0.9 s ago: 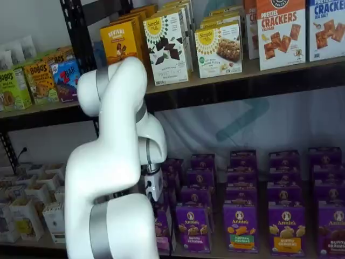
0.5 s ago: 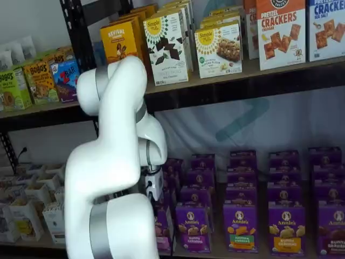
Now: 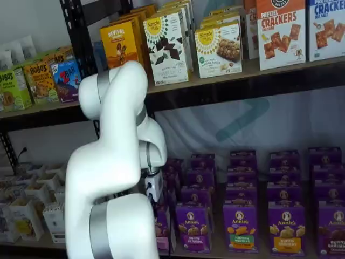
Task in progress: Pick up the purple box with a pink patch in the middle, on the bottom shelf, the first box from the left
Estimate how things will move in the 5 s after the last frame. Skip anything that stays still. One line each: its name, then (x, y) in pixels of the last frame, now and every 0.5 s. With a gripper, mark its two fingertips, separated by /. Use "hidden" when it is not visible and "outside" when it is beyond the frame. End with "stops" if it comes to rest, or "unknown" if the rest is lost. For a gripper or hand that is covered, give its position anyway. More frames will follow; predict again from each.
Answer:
gripper: (154, 214)/(160, 198) (156, 218)/(161, 202) (157, 222)/(163, 206) (158, 226)/(163, 210) (158, 226)/(163, 210) (158, 225)/(162, 213) (158, 226)/(162, 213) (158, 225)/(162, 215) (159, 225)/(162, 215) stops

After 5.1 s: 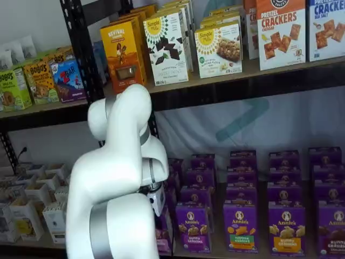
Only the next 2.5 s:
purple box with pink patch: (156, 229) (157, 229) (159, 229) (160, 228) (161, 227) (162, 225)
gripper: (159, 225)/(161, 218) (160, 224)/(162, 219) (161, 224)/(163, 219) (162, 224)/(164, 218) (162, 222)/(164, 216) (163, 219)/(165, 212)

